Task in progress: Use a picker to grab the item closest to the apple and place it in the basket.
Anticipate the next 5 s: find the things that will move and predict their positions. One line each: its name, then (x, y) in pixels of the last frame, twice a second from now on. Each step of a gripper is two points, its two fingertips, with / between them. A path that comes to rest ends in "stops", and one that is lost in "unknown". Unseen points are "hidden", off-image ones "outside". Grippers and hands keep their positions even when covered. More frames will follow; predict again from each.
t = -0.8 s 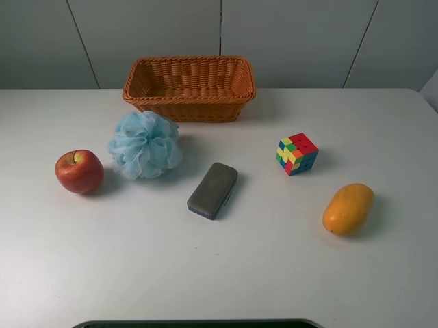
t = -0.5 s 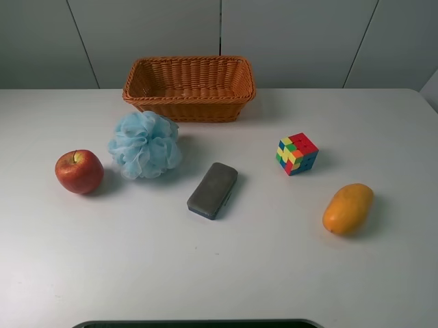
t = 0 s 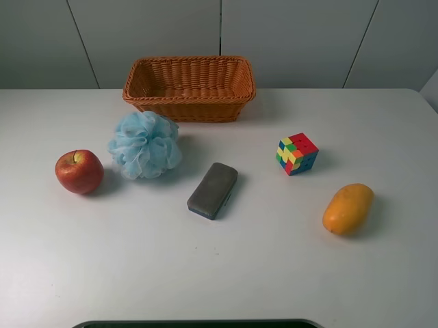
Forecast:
blue mesh bath sponge: (145, 145) (145, 145) (145, 145) (145, 145) (147, 148) (150, 151) (152, 150) (152, 142) (151, 88) (170, 57) (185, 76)
black robot gripper: outside outside outside (67, 114)/(113, 120) (117, 135)/(154, 142) (138, 148)/(165, 153) (146, 148)/(164, 153) (143, 136)/(161, 140) (133, 78)/(150, 83) (152, 47)/(168, 53) (171, 69)/(185, 75)

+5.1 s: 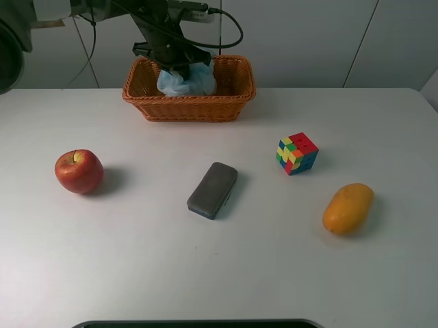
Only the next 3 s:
black robot gripper: (173, 74)/(187, 80) (158, 70)/(192, 74) outside outside outside outside outside

